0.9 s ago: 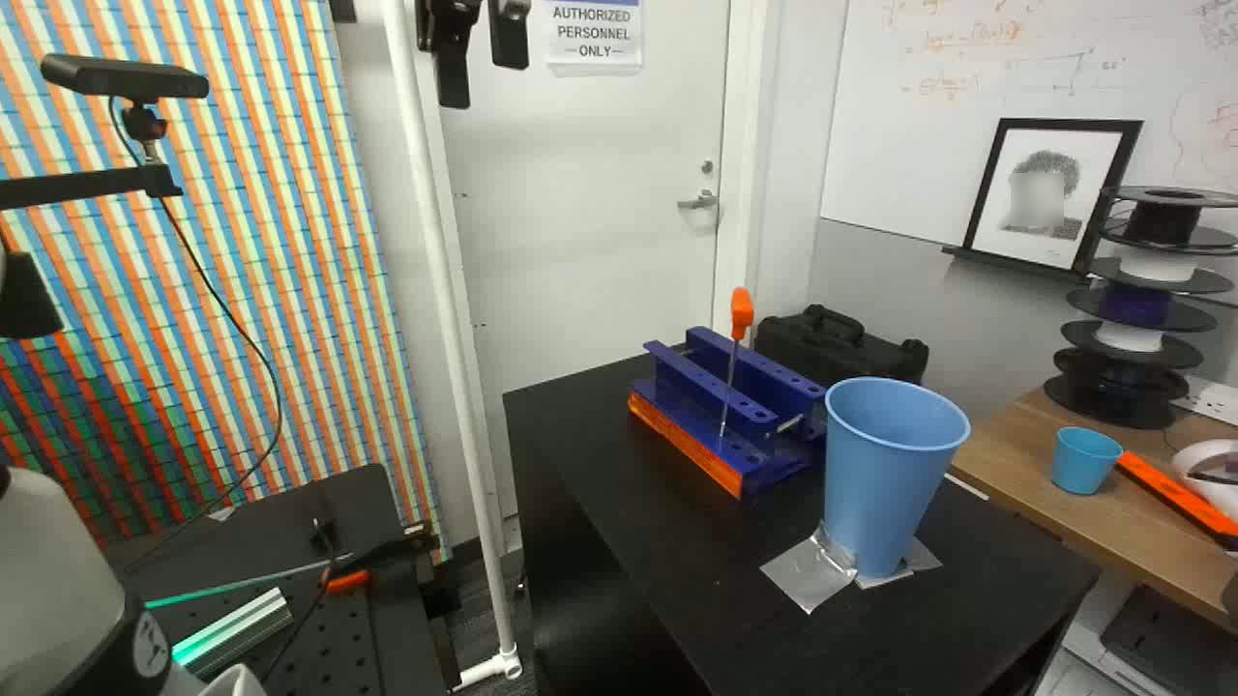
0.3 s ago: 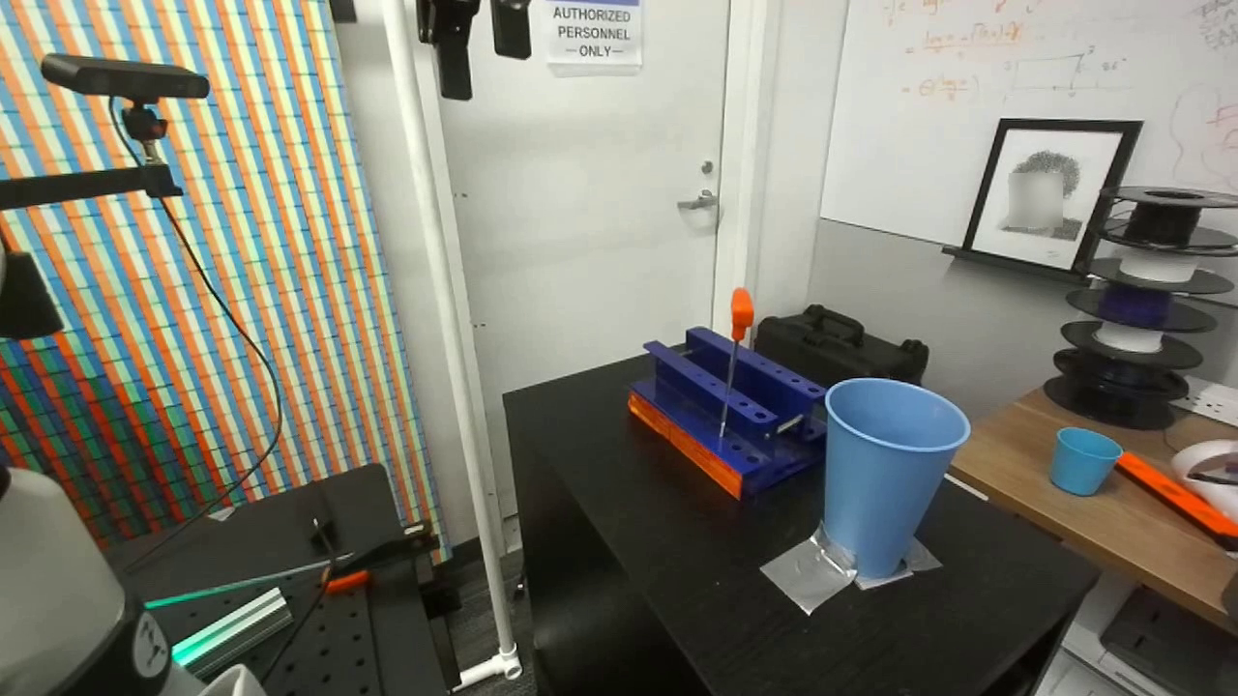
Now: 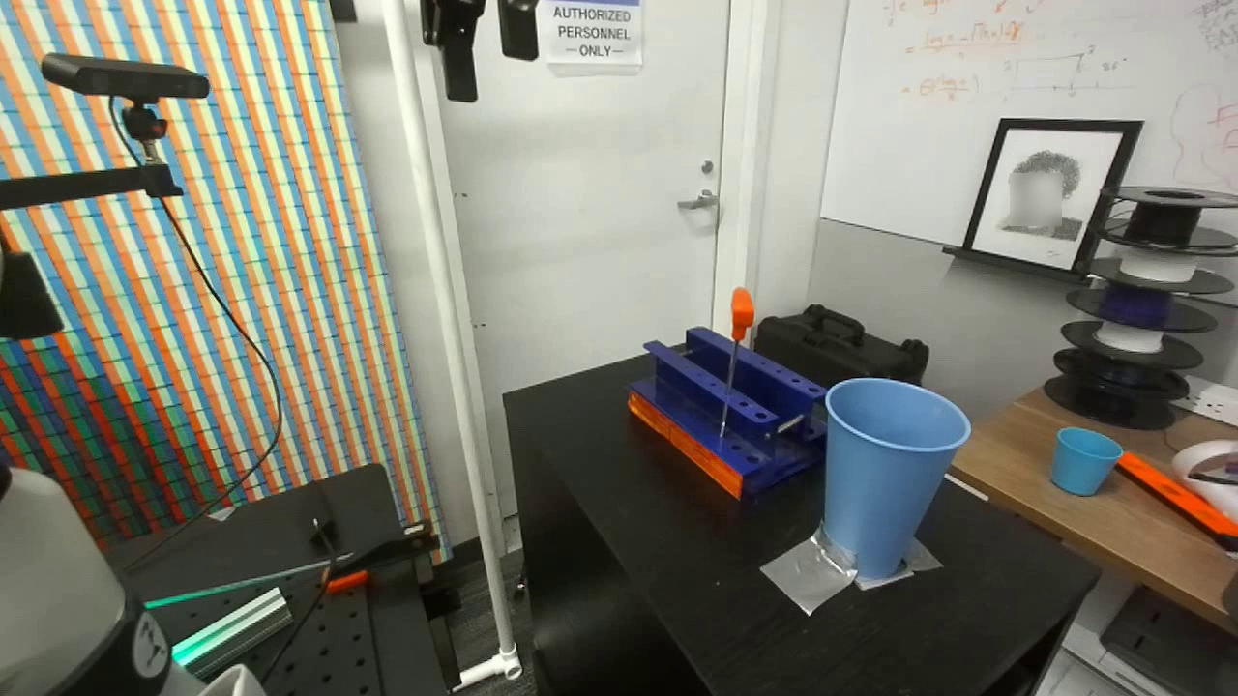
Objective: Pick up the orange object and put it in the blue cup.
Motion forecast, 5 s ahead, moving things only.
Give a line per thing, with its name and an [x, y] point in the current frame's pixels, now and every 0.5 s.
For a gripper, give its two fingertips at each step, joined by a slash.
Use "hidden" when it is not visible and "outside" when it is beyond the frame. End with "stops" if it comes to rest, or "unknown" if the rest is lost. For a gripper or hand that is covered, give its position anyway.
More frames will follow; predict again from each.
orange T-handle hex key: [737, 348] [737, 348] [737, 348] [737, 348] [737, 348] [737, 348] [735, 348] [725, 349] [733, 346] [750, 287] [767, 228]
gripper: [524, 54]/[468, 98] [672, 67]/[583, 101] [775, 170]/[676, 167] [803, 212]/[710, 200] [778, 259]/[691, 242] [773, 279]/[683, 265] [756, 305]/[671, 290] [736, 333]/[701, 327] [745, 339]/[722, 335] [763, 297]/[740, 295] [783, 211]/[758, 212]

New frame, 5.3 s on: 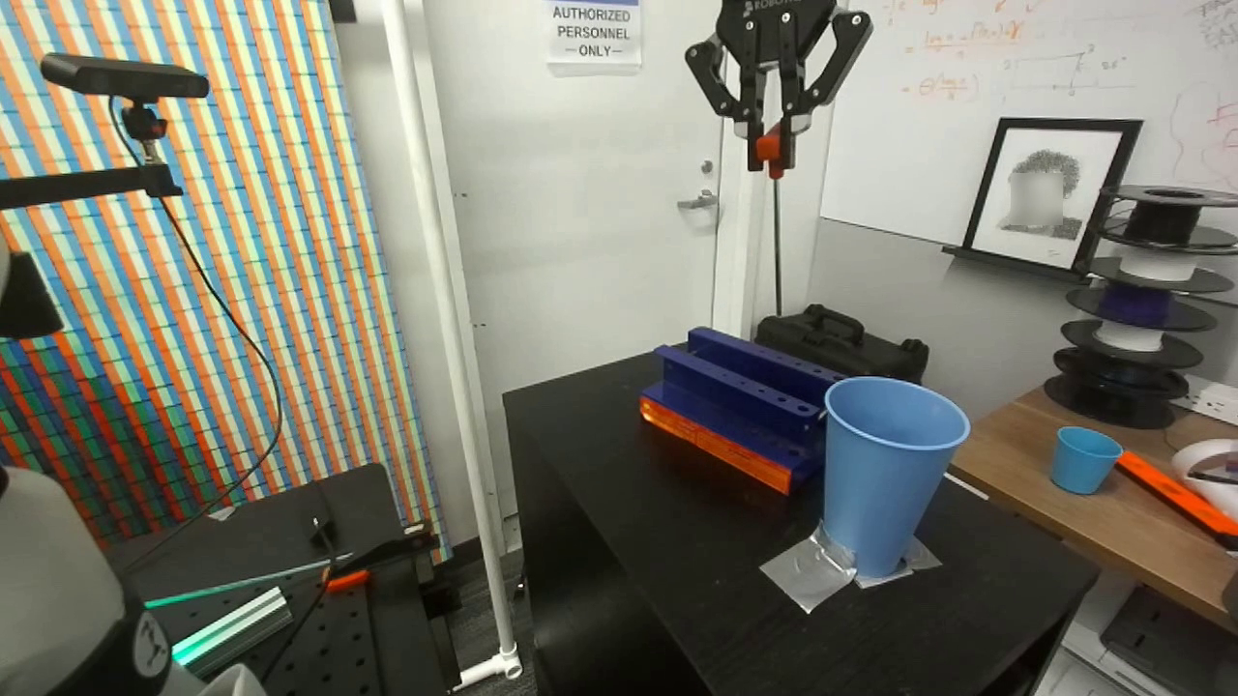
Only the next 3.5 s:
orange T-handle hex key: [776, 197] [799, 175] [829, 202] [865, 241] [876, 262] [884, 327] [896, 410] [902, 416]
gripper: [787, 169]/[762, 172] [802, 129]/[775, 134] [817, 186]/[790, 188] [875, 207]/[845, 210] [884, 234]/[858, 234] [877, 272]/[834, 267] [911, 280]/[812, 263] [942, 162]/[823, 168]

